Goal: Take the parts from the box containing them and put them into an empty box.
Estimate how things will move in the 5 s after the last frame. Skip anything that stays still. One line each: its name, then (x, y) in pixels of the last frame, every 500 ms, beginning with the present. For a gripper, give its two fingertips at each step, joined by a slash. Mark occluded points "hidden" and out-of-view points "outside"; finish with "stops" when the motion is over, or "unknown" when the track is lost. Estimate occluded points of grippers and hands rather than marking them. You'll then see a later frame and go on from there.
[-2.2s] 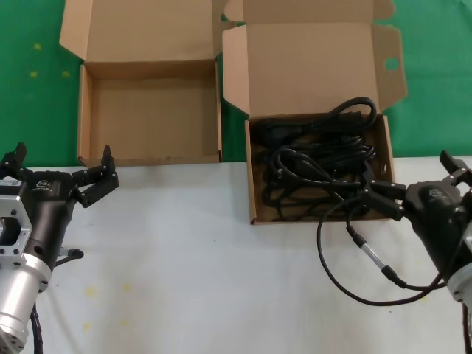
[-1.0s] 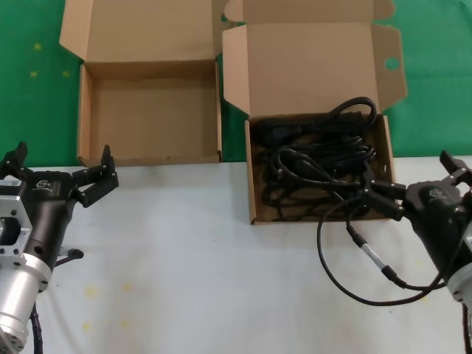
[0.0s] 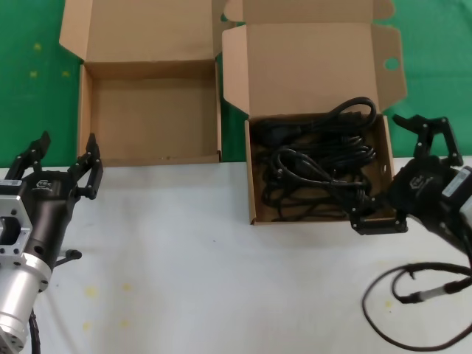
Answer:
coiled black power cable: (321, 178) (321, 178) (321, 178) (321, 178) (321, 178) (321, 178) (321, 178) (321, 178) (321, 177) (321, 169) (322, 160)
robot's left gripper: (44, 136)/(94, 138) (60, 133)/(80, 134) (66, 132)/(74, 133) stops
robot's right gripper: (336, 192)/(395, 121) (313, 171)/(349, 97) (307, 156)/(334, 93) (306, 153)/(322, 115) (291, 176)/(300, 134) (310, 237)/(305, 178) (326, 214)/(335, 144) (316, 194)/(332, 135) (308, 189)/(319, 147) (305, 175)/(309, 159) (304, 158)/(307, 147)

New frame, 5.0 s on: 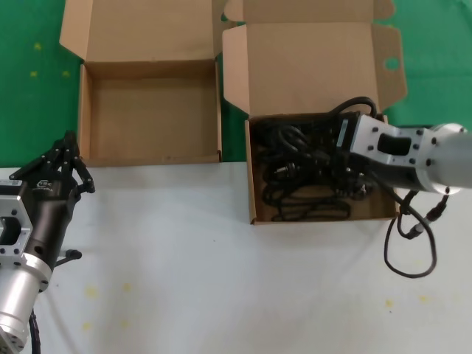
coiled black power cable: (322, 160) (262, 108) (181, 66) (146, 98) (111, 129) (90, 148) stops
robot's left gripper: (68, 132)/(73, 133) (68, 132)/(73, 133) (68, 132)/(73, 133) (68, 132)/(73, 133) (68, 132)/(73, 133) (68, 132)/(73, 133) (68, 132)/(73, 133) (63, 134)/(76, 134) (48, 137)/(88, 138) (31, 142)/(99, 144) (23, 147)/(103, 149)
robot's right gripper: (304, 158)/(307, 147) (257, 92)/(258, 79) (174, 75)/(172, 63) (136, 84)/(135, 72) (164, 84)/(162, 56) (252, 59)/outside (295, 72)/outside (281, 92)/(321, 9) (278, 106)/(333, 34) (293, 118)/(361, 62) (323, 136)/(398, 100)

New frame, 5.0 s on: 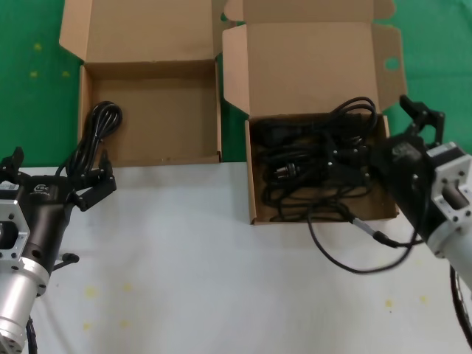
robot's right gripper: (323, 136)/(398, 100) (360, 163)/(436, 148) (364, 166)/(440, 153) stops

